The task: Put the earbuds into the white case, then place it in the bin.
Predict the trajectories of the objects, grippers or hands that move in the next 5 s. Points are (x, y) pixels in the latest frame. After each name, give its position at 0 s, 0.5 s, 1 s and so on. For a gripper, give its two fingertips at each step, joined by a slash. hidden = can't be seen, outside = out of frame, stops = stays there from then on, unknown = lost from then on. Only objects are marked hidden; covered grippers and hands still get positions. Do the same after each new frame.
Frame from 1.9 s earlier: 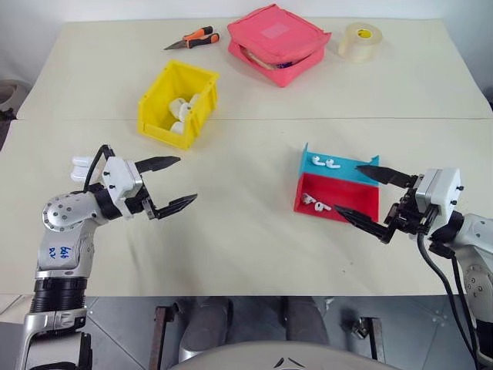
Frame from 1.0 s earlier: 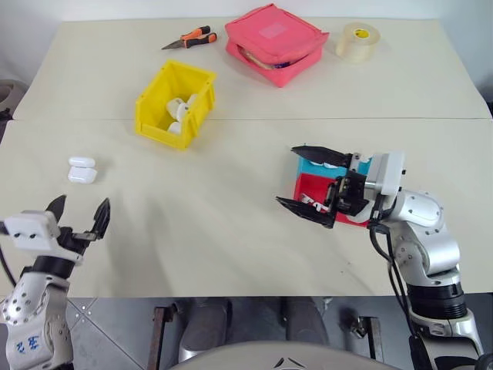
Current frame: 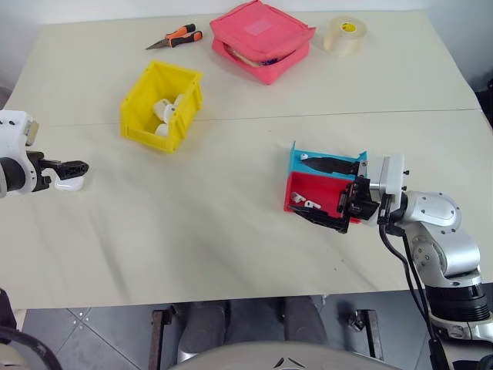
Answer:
white earbud case: (69, 177) (69, 177) (71, 178) (83, 178) (174, 176) (283, 189) (287, 195) (274, 196) (274, 201) stops
white earbud: (312, 204) (311, 204) (310, 203) (310, 203) (316, 205) (323, 206) (320, 205) (322, 203) stops
left gripper: (81, 167)/(89, 166) (82, 181)/(89, 183) (82, 182)/(89, 186) (93, 183)/(100, 186) (175, 172)/(190, 190) (279, 174)/(295, 211) (283, 181)/(298, 217) (272, 183)/(287, 217) (271, 187)/(285, 221) stops
right gripper: (300, 160)/(288, 205) (303, 160)/(289, 203) (302, 158)/(288, 202) (303, 159)/(288, 202) (346, 161)/(329, 205) (424, 197)/(401, 235) (374, 184)/(357, 224) (338, 189)/(325, 216) (325, 192)/(318, 210) (320, 194)/(314, 209) (318, 197)/(314, 206)

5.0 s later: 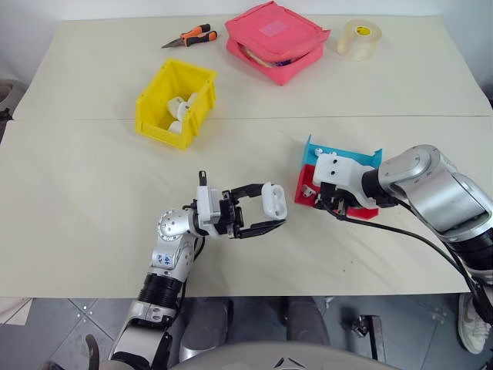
white earbud case: (274, 202) (272, 201) (273, 185) (272, 182) (273, 181) (273, 182) (271, 178) (265, 179) (261, 188) (264, 194) (268, 192)
white earbud: (321, 200) (324, 205) (316, 176) (293, 157) (284, 159) (278, 164) (275, 167) (271, 170) (266, 180) (269, 185) (272, 184)
left gripper: (271, 187)/(286, 221) (270, 187)/(285, 221) (269, 175)/(286, 206) (269, 174)/(285, 204) (270, 174)/(286, 204) (270, 175)/(285, 205) (267, 169)/(283, 201) (262, 169)/(278, 203) (258, 177)/(273, 211) (261, 181)/(276, 215) (265, 180)/(280, 214)
right gripper: (318, 197)/(314, 206) (319, 202)/(317, 212) (312, 169)/(308, 181) (288, 148)/(283, 160) (281, 150)/(275, 161) (277, 155)/(271, 166) (284, 154)/(275, 172) (319, 160)/(303, 193) (375, 166)/(353, 200) (372, 149)/(354, 180) (342, 137)/(331, 163)

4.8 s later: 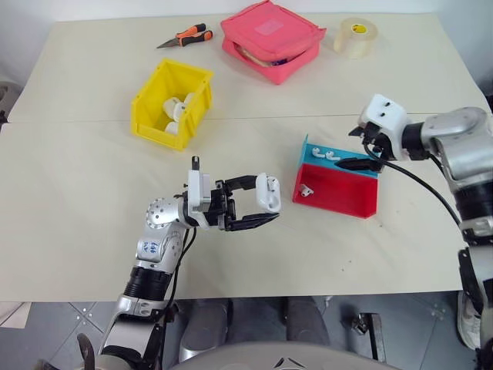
white earbud case: (268, 193) (268, 191) (267, 189) (266, 189) (266, 189) (267, 186) (273, 174) (277, 169) (276, 169) (274, 166) (264, 176)
white earbud: (273, 185) (271, 182) (270, 180) (269, 180) (268, 180) (270, 177) (277, 166) (281, 161) (280, 160) (279, 158) (270, 169)
white earbud: (332, 156) (328, 155) (325, 154) (324, 154) (324, 153) (334, 147) (319, 145) (291, 159) (284, 167) (282, 171) (271, 184)
left gripper: (265, 180)/(280, 215) (265, 179)/(280, 212) (264, 177)/(279, 209) (263, 177)/(279, 209) (263, 177)/(278, 209) (264, 174)/(280, 206) (270, 164)/(286, 195) (274, 161)/(289, 190) (273, 161)/(288, 190) (271, 158)/(286, 188) (262, 165)/(272, 195)
right gripper: (348, 134)/(334, 163) (332, 141)/(325, 163) (319, 146)/(317, 163) (320, 146)/(318, 161) (322, 148)/(321, 157) (332, 142)/(329, 152) (316, 141)/(312, 152) (289, 155)/(284, 165) (284, 162)/(278, 172) (286, 164)/(277, 184) (294, 179)/(288, 193)

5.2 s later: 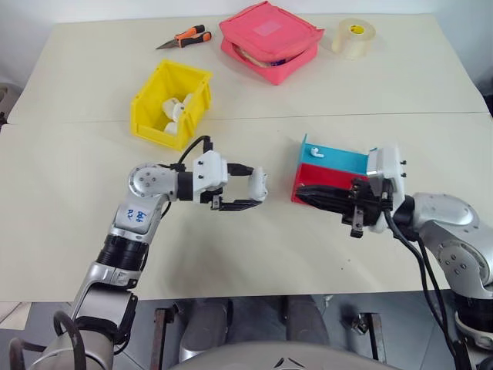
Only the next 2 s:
white earbud case: (258, 184) (266, 187) (248, 175) (175, 134) (149, 83)
left gripper: (257, 171)/(263, 202) (265, 175)/(271, 204) (244, 163)/(255, 190) (164, 132)/(190, 142) (136, 85)/(165, 89)
right gripper: (298, 188)/(296, 195) (267, 179)/(266, 185) (311, 185)/(304, 196) (347, 148)/(317, 184) (344, 140)/(313, 176)

